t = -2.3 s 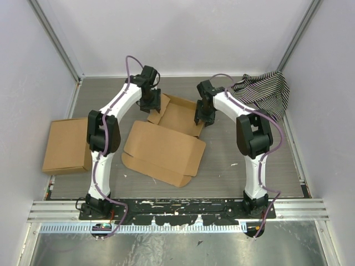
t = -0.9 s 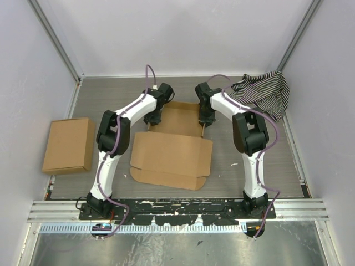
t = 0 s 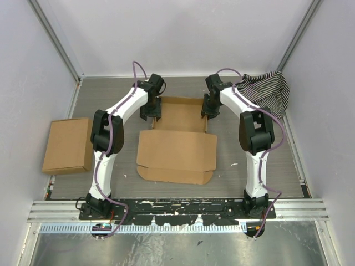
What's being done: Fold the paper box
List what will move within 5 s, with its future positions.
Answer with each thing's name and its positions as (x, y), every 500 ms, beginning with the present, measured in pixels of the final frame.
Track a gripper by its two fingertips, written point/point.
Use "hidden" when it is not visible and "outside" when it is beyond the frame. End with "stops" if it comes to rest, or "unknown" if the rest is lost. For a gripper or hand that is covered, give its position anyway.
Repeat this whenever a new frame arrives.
brown cardboard box with lid: (177, 141) (177, 141) (180, 140) (175, 139) (172, 142) (172, 142) (168, 135) (179, 120) (187, 112) (183, 112) (180, 121)
robot's left gripper: (146, 120)/(156, 120) (148, 121)/(157, 119) (142, 117)/(151, 116) (140, 115)/(149, 114) (136, 117)/(146, 115) (131, 122)/(141, 120) (131, 124)/(141, 122) (139, 121)/(148, 120) (140, 121)/(149, 119) (142, 115)/(154, 111) (135, 114)/(142, 108)
robot's right gripper: (203, 117)/(208, 118) (202, 113)/(206, 114) (207, 112)/(208, 113) (210, 122)/(212, 122) (208, 108)/(216, 108) (192, 96)/(201, 95) (188, 110)/(193, 109) (197, 135)/(208, 136) (208, 118)/(220, 119) (206, 127)/(209, 127) (201, 136)/(210, 136)

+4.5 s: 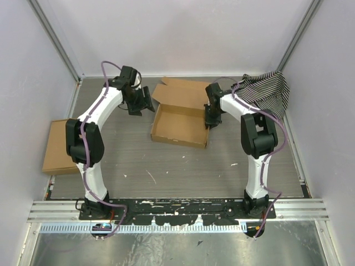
brown cardboard box with lid: (183, 112) (180, 121) (177, 130) (176, 134) (176, 134) (176, 134) (177, 134) (178, 134) (179, 134) (181, 134) (183, 135)
robot's left gripper: (142, 115)/(153, 110) (136, 113)/(143, 107) (124, 113)/(136, 104) (128, 113)/(136, 100) (126, 96)/(126, 96) (133, 112)/(137, 110) (136, 114)/(140, 112) (136, 118)/(139, 116) (135, 120)/(139, 118) (135, 118)/(139, 116) (135, 115)/(138, 113)
robot's right gripper: (206, 129)/(208, 129) (201, 135)/(211, 134) (211, 103)/(218, 104) (206, 99)/(219, 104) (205, 98)/(215, 102) (207, 115)/(218, 119) (199, 129)/(211, 129) (203, 142)/(209, 141) (209, 142)/(210, 142) (206, 143)/(213, 142) (211, 149)/(216, 149)

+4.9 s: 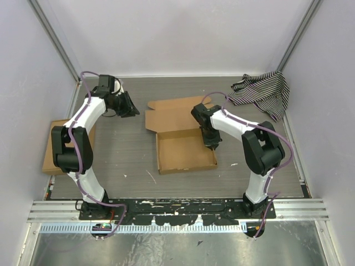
brown cardboard box with lid: (183, 135) (182, 135) (182, 134) (181, 134) (181, 134) (180, 133) (179, 133) (178, 133) (178, 134) (174, 126) (173, 122)
robot's left gripper: (135, 115)/(138, 113) (135, 115)/(138, 114) (134, 114)/(138, 112) (137, 115)/(141, 112) (142, 118)/(146, 116) (143, 121)/(147, 119) (147, 116)/(151, 115) (150, 117)/(154, 116) (151, 116)/(151, 116) (147, 108)/(147, 108) (146, 100)/(146, 100)
robot's right gripper: (213, 149)/(214, 149) (205, 141)/(214, 139) (204, 141)/(216, 140) (215, 106)/(227, 110) (207, 112)/(218, 116) (207, 114)/(213, 116) (201, 113)/(204, 113) (196, 116)/(199, 115) (197, 117)/(203, 116) (208, 108)/(216, 109) (201, 103)/(208, 104)

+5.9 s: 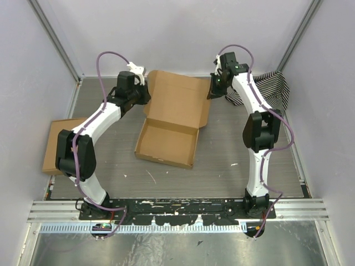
brown cardboard box with lid: (173, 119) (181, 106) (179, 111) (180, 112) (178, 111) (178, 109) (178, 107) (178, 105) (178, 102) (178, 104) (178, 110)
robot's left gripper: (147, 96)/(150, 97) (134, 77)/(146, 78) (138, 87)/(149, 88) (143, 88)/(147, 88) (147, 85)/(147, 85) (148, 78)/(148, 78) (149, 80)/(149, 80) (151, 76)/(151, 76) (154, 71)/(156, 71) (153, 89)/(154, 89) (151, 97)/(152, 96)
robot's right gripper: (208, 98)/(208, 98) (212, 80)/(212, 80) (209, 85)/(209, 85) (207, 84)/(208, 84) (207, 80)/(212, 79) (209, 85)/(216, 84) (206, 89)/(207, 89) (209, 84)/(210, 84) (210, 73)/(210, 73) (208, 84)/(208, 84) (207, 89)/(207, 89)

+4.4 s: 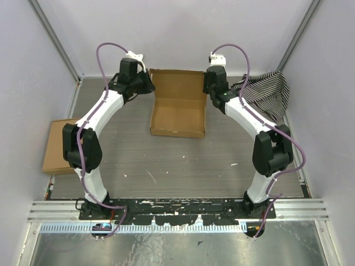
brown cardboard box with lid: (178, 103) (178, 109) (179, 114) (179, 114) (179, 114) (177, 115) (178, 118) (176, 121) (174, 124) stops
robot's left gripper: (153, 88)/(154, 88) (151, 95)/(152, 95) (148, 104)/(150, 103) (135, 116)/(142, 116) (132, 81)/(141, 80) (146, 83)/(154, 82) (148, 99)/(155, 98) (150, 101)/(157, 100) (146, 110)/(153, 109) (144, 112)/(151, 111) (140, 123)/(147, 123)
robot's right gripper: (207, 83)/(208, 83) (207, 89)/(207, 89) (207, 100)/(210, 101) (213, 124)/(219, 124) (219, 90)/(225, 91) (203, 85)/(208, 86) (200, 97)/(205, 98) (196, 97)/(202, 99) (191, 108)/(196, 109) (194, 102)/(200, 103) (204, 101)/(209, 102)

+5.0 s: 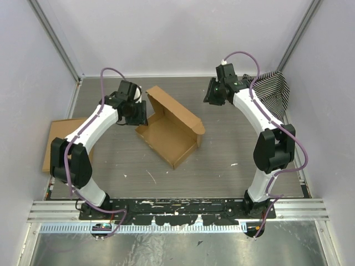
brown cardboard box with lid: (172, 125) (172, 125) (172, 122) (172, 117) (172, 112) (171, 108) (170, 105) stops
robot's left gripper: (139, 124)/(147, 124) (137, 126)/(145, 126) (140, 128)/(141, 128) (142, 128)/(143, 128) (146, 128)/(147, 128) (146, 130)/(147, 130) stops
robot's right gripper: (204, 101)/(209, 103) (204, 103)/(209, 105) (204, 104)/(209, 105) (202, 100)/(207, 102) (200, 98)/(204, 100) (198, 95)/(202, 97) (197, 92)/(201, 94) (200, 108)/(204, 110) (213, 97)/(219, 99) (205, 91)/(212, 93) (204, 89)/(210, 90)

